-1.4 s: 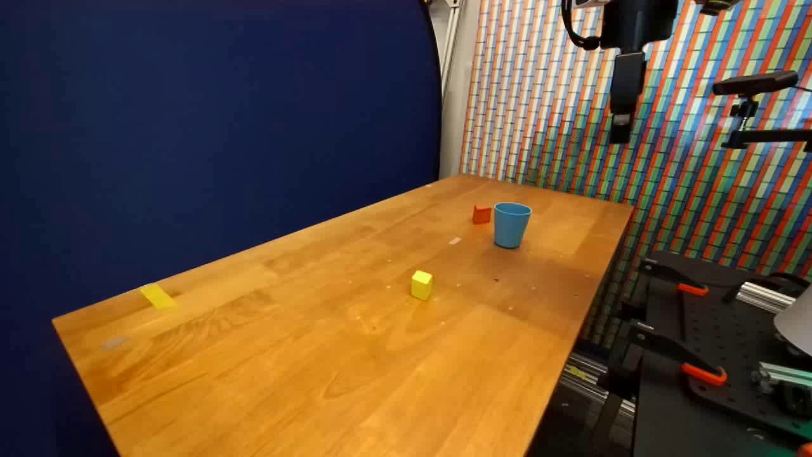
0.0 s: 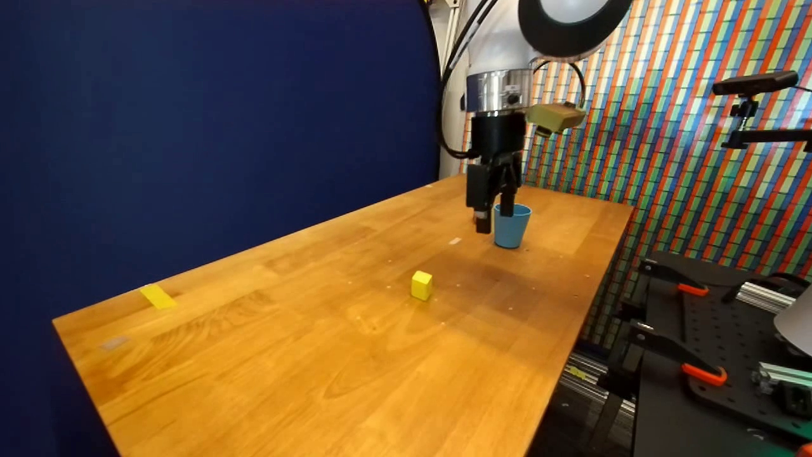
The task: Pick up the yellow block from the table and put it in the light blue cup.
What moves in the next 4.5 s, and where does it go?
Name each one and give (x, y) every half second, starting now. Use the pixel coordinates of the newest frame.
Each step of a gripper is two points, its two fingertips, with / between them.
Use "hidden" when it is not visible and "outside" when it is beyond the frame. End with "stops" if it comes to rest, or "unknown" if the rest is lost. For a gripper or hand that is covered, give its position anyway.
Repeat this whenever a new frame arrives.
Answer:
yellow block: (421, 284) (421, 284) (421, 285) (420, 287) (421, 287) (433, 279) (475, 241) (508, 209) (526, 189) (523, 187)
gripper: (505, 216)/(484, 232) (460, 241)/(433, 259) (438, 258)/(409, 276) (432, 275)/(401, 292) (428, 284)/(403, 297) (430, 288)/(414, 295) (480, 239)/(464, 243) (522, 202)/(504, 204) (536, 191)/(518, 192) (526, 192)/(508, 193)

